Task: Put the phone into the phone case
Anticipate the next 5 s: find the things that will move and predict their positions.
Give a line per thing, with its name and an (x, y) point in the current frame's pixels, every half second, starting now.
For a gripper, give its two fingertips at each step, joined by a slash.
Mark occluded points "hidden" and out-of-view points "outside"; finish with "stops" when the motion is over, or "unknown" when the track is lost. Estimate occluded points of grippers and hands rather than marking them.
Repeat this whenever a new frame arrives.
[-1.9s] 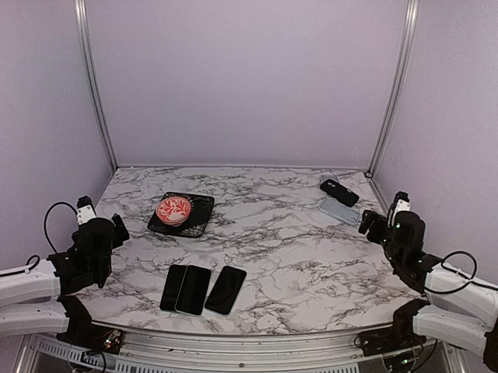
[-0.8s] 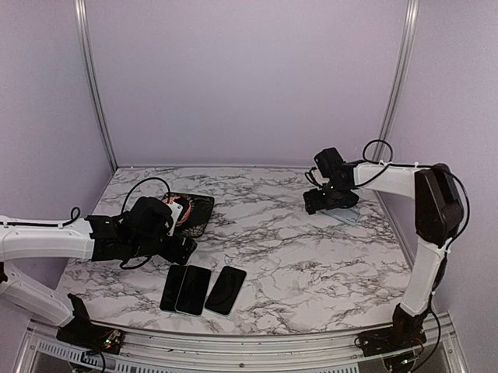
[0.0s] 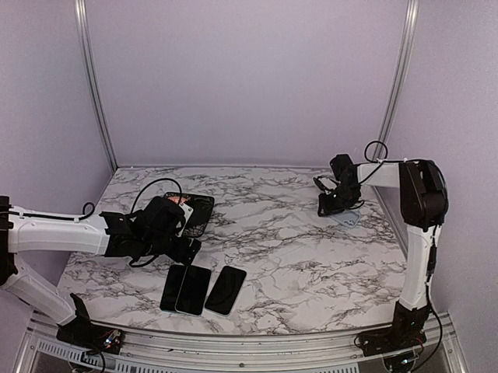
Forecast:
light blue phone case: (340, 212) (298, 250) (285, 267) (278, 276) (277, 273) (274, 265) stops
black smartphone: (226, 290) (226, 290) (226, 290) (226, 290) (226, 290) (226, 290) (226, 290) (226, 290) (226, 290) (237, 292) (249, 294)
robot's left gripper: (174, 231)/(199, 248) (172, 230)/(199, 247) (187, 228)/(213, 246) (251, 234)/(259, 242) (253, 252)/(258, 260) (256, 264)/(260, 271) (235, 235)/(249, 248) (152, 215)/(183, 222) (136, 217)/(167, 217) (134, 218)/(164, 219) (139, 219)/(169, 222)
robot's right gripper: (318, 215)/(323, 214) (285, 244)/(285, 244) (270, 287)/(274, 278) (294, 304)/(294, 304) (298, 278)/(298, 278) (287, 250)/(287, 250) (282, 228)/(296, 225) (230, 257)/(261, 245) (205, 285)/(234, 268) (224, 300)/(253, 281) (238, 303)/(265, 285)

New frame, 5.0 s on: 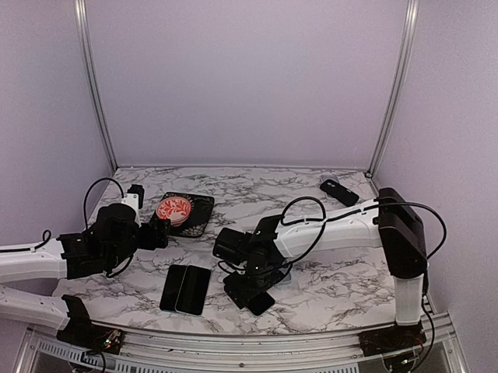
black smartphone: (249, 294) (249, 294) (248, 295) (244, 283) (253, 245) (267, 248) (276, 252) (277, 255) stops
robot's left gripper: (139, 219)/(169, 222) (140, 219)/(170, 222) (142, 220)/(172, 223) (144, 220)/(175, 224) (148, 218)/(178, 222) (151, 221)/(182, 226) (151, 220)/(182, 226) (151, 220)/(182, 226) (152, 219)/(182, 224) (153, 218)/(184, 224) (156, 212)/(187, 217)
robot's right gripper: (238, 303)/(265, 285) (235, 300)/(259, 282) (240, 303)/(261, 290) (239, 301)/(259, 289) (248, 243)/(271, 237) (264, 248)/(287, 244) (265, 251)/(287, 248) (267, 257)/(290, 254) (267, 260)/(289, 257) (265, 265)/(291, 261) (261, 263)/(292, 258)

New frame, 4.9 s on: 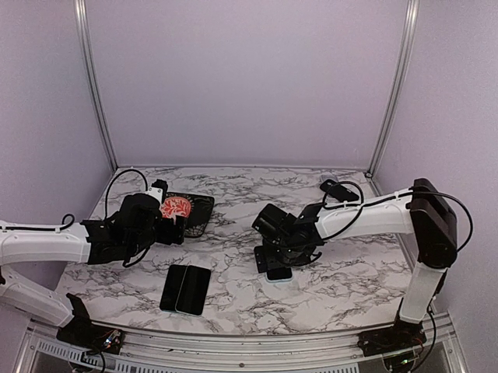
robot's left gripper: (155, 214)/(186, 220) (160, 212)/(191, 214) (173, 226)/(204, 225) (181, 222)/(212, 228) (173, 218)/(205, 222) (187, 220)/(217, 228) (205, 212)/(234, 222) (210, 214)/(238, 222) (228, 237)/(253, 235) (242, 241)/(261, 229) (251, 244)/(262, 236)
robot's right gripper: (261, 265)/(292, 259) (263, 263)/(293, 256) (274, 233)/(305, 230) (266, 215)/(299, 210) (263, 239)/(294, 233) (263, 265)/(293, 258) (264, 269)/(289, 263) (263, 270)/(285, 263) (260, 270)/(282, 264) (261, 268)/(282, 262) (259, 260)/(280, 256)

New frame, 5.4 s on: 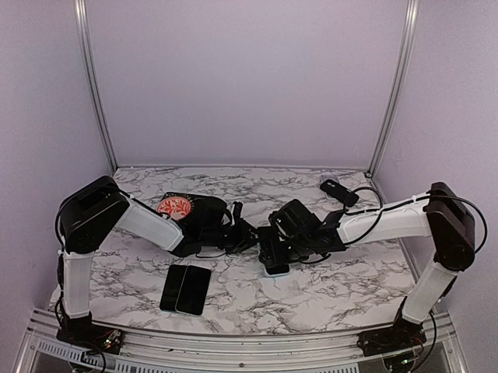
light blue phone case: (273, 252) (274, 252) (270, 254) (272, 245) (276, 232) (280, 219) (283, 211) (285, 203) (285, 192) (284, 188) (284, 189)
black smartphone: (273, 250) (275, 251) (271, 253) (272, 245) (276, 234) (280, 222) (283, 213) (285, 205) (285, 194) (284, 189) (284, 189)
robot's left gripper: (261, 240)/(264, 238) (265, 238)/(266, 238) (265, 239)/(266, 240) (267, 218)/(267, 219) (268, 219)/(268, 220) (270, 210)/(270, 227) (274, 221)/(274, 223) (273, 225)/(273, 226) (274, 217)/(274, 218) (273, 212)/(273, 213) (273, 211)/(273, 212)
robot's right gripper: (260, 258)/(282, 254) (261, 260)/(288, 254) (289, 236)/(306, 224) (291, 231)/(296, 213) (282, 231)/(282, 230) (286, 220)/(286, 218) (291, 210)/(291, 208) (294, 202)/(294, 200) (291, 215)/(290, 195) (286, 219)/(286, 218) (290, 222)/(289, 205)

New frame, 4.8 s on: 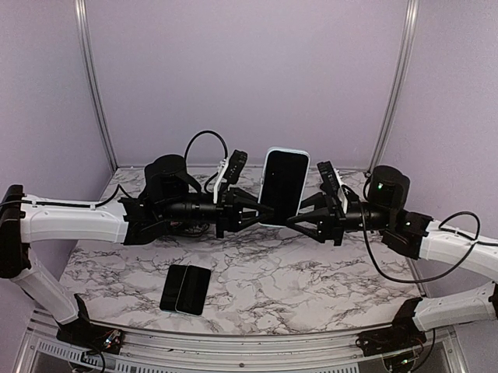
light blue phone case: (283, 187) (285, 191) (285, 197) (284, 202) (282, 205) (282, 208) (283, 205) (297, 214) (306, 226) (305, 242) (307, 244)
black smartphone: (283, 188) (285, 192) (285, 198) (284, 203) (282, 206) (282, 210) (283, 206) (297, 215) (306, 226) (305, 242) (307, 244)
robot's left gripper: (273, 210)/(273, 212) (274, 214)/(274, 216) (274, 219)/(274, 221) (273, 222)/(273, 224) (274, 217)/(275, 223) (278, 221)/(278, 223) (278, 216)/(279, 218) (252, 188)/(274, 204) (212, 192)/(241, 197) (208, 195)/(237, 200) (206, 194)/(235, 198)
robot's right gripper: (287, 223)/(286, 212) (294, 200)/(294, 180) (294, 191)/(294, 172) (295, 184)/(294, 182) (291, 190)/(290, 187) (290, 197)/(288, 180) (290, 214)/(289, 210) (302, 203)/(303, 202) (309, 236)/(310, 237) (310, 242)/(312, 243) (321, 218)/(332, 220)

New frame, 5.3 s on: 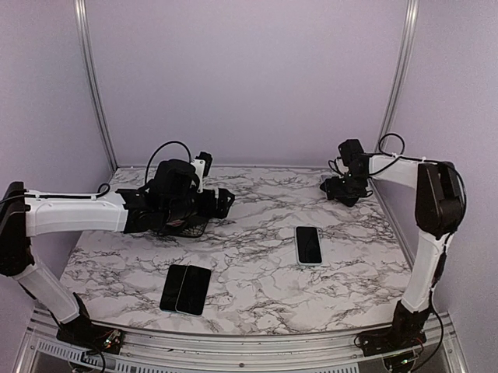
black phone case: (339, 193) (341, 194) (343, 195) (348, 187) (291, 239) (272, 274) (272, 280) stops
black smartphone: (193, 290) (193, 290) (193, 290) (193, 290) (193, 290) (193, 290) (193, 290) (195, 291) (209, 294) (219, 296) (219, 296)
robot's left gripper: (204, 193)/(233, 198) (206, 199)/(235, 205) (203, 198)/(232, 203) (203, 199)/(231, 203) (185, 206)/(214, 207) (172, 245)/(199, 248) (168, 269)/(189, 273) (172, 282)/(172, 282) (191, 296)/(191, 296) (200, 302)/(200, 302) (206, 313)/(206, 313)
robot's right gripper: (328, 196)/(351, 194) (332, 192)/(343, 189) (332, 194)/(335, 193) (338, 186)/(338, 186) (269, 217)/(269, 217) (258, 270)/(258, 270) (237, 258)/(249, 257) (224, 277)/(231, 276) (228, 277)/(235, 275) (244, 266)/(252, 264) (244, 270)/(252, 268)

